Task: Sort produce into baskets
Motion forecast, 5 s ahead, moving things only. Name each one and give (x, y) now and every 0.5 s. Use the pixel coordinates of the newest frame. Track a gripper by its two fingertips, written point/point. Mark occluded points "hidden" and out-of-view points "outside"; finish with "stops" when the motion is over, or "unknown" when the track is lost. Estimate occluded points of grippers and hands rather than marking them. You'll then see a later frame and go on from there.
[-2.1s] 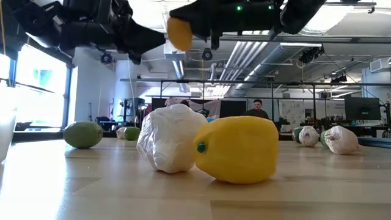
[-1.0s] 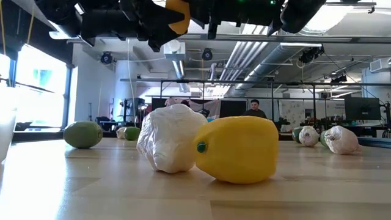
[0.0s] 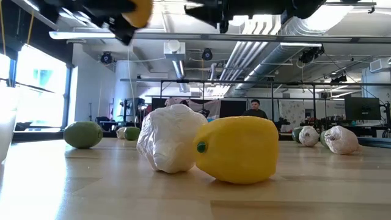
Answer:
robot's left gripper: (145, 21)/(135, 10) outside outside outside outside outside (70, 77)/(70, 77) (136, 94)/(136, 94) (162, 88)/(162, 88) (167, 94)/(167, 94) (169, 96)/(169, 96)
robot's right gripper: outside/(186, 12) (188, 29)/(189, 33) (189, 35)/(189, 35) (190, 37)/(190, 38) (190, 37)/(190, 38) (193, 46)/(193, 46) (210, 77)/(210, 77) (216, 92)/(216, 92) (217, 95)/(217, 95) (219, 97)/(220, 98) (240, 50)/(230, 69)

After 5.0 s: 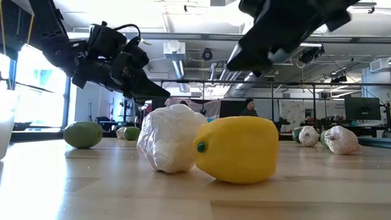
yellow lemon with green stem: (237, 150) (237, 150) (236, 149) (240, 134) (248, 109) (214, 105) (201, 102) (192, 95) (189, 90) (177, 79) (80, 55)
robot's left gripper: (169, 96)/(169, 96) (171, 93)/(171, 93) (171, 91)/(171, 91) (171, 92)/(171, 92) (171, 93)/(171, 93) (167, 96)/(167, 95) (179, 97)/(174, 90) (183, 97)/(181, 89) (186, 91)/(185, 85) (173, 80)/(171, 75) (101, 54)/(92, 42)
robot's right gripper: (240, 50)/(230, 69) (269, 75)/(244, 97) (262, 125)/(224, 134) (272, 157)/(238, 158) (274, 114)/(259, 119) (219, 114)/(218, 114) (205, 105)/(207, 105) (197, 98)/(200, 99) (193, 93)/(195, 95) (191, 77)/(196, 80) (197, 82)/(200, 83)

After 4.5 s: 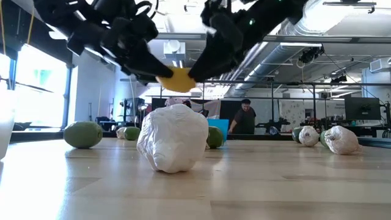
yellow lemon with green stem: (177, 79) (80, 55) (0, 40) hidden hidden hidden hidden hidden hidden hidden hidden
robot's left gripper: (173, 80)/(171, 75) (101, 54)/(92, 42) outside outside outside outside outside (95, 59)/(95, 59) (133, 74)/(133, 74) (140, 80)/(140, 80) (144, 75)/(144, 75)
robot's right gripper: (191, 77)/(196, 80) (197, 82)/(200, 83) (197, 82)/(197, 82) (197, 83)/(198, 83) (199, 86)/(199, 86) (201, 89)/(201, 89) (202, 104)/(202, 104) (209, 109)/(210, 109) (209, 123)/(217, 125) (200, 128)/(210, 131) (206, 135)/(212, 137)

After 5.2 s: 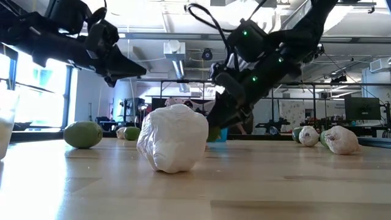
green lime: (210, 131) (209, 98) hidden hidden hidden hidden hidden hidden hidden hidden hidden
robot's left gripper: (146, 71)/(146, 71) (147, 75)/(147, 75) (146, 76)/(146, 76) (144, 84)/(144, 84) (141, 89)/(141, 89) (142, 88)/(142, 88) (141, 90)/(141, 90) stops
robot's right gripper: (203, 129)/(208, 132) (204, 96)/(209, 98) (209, 116)/(214, 117) (211, 121)/(217, 122) (209, 120)/(215, 121) (209, 106)/(210, 106) (236, 101)/(236, 101) (297, 97)/(298, 98) (314, 118)/(327, 116) (321, 132)/(331, 129) (326, 142)/(333, 139)

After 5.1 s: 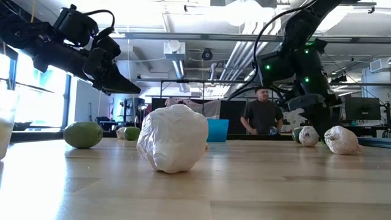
green lime: (331, 138) (260, 117) hidden hidden hidden hidden hidden hidden hidden hidden hidden
robot's left gripper: (140, 91)/(140, 91) (140, 91)/(140, 91) (140, 91)/(140, 91) (140, 91)/(140, 91) (138, 96)/(138, 96) (138, 93)/(138, 93) (125, 101)/(125, 101) (123, 115)/(128, 113) (124, 125)/(135, 124) (129, 133)/(139, 131) (132, 133)/(136, 132)
robot's right gripper: (328, 144)/(334, 141) (251, 115)/(254, 118) (202, 102)/(204, 103) (191, 119)/(194, 119) (192, 126)/(198, 126) (185, 110)/(188, 111) (171, 104)/(172, 104) (198, 90)/(198, 90) (228, 90)/(228, 90) (231, 94)/(231, 94) (232, 95)/(232, 95)

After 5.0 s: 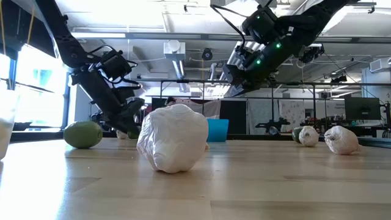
green lime: (136, 133) (161, 107) hidden hidden hidden hidden hidden hidden hidden hidden hidden
dark green lime: (300, 135) (300, 135) (300, 135) (300, 135) (300, 135) (300, 135) (300, 135) (301, 135) (279, 123) (257, 111) hidden
robot's left gripper: (132, 133)/(136, 132) (158, 108)/(161, 106) (179, 113)/(182, 112) (181, 118)/(186, 117) (184, 111)/(189, 110) (175, 91)/(177, 90) (160, 90)/(161, 89) (160, 90)/(161, 89) (158, 95)/(159, 94) (153, 88)/(154, 86) (149, 89)/(150, 88)
robot's right gripper: (232, 95)/(232, 95) (233, 97)/(233, 97) (235, 100)/(235, 100) (236, 100)/(236, 100) (236, 100)/(236, 100) (284, 107)/(284, 107) (288, 121)/(305, 122) (293, 138)/(316, 137) (295, 138)/(310, 136) (233, 105)/(244, 108) (196, 110)/(206, 111)

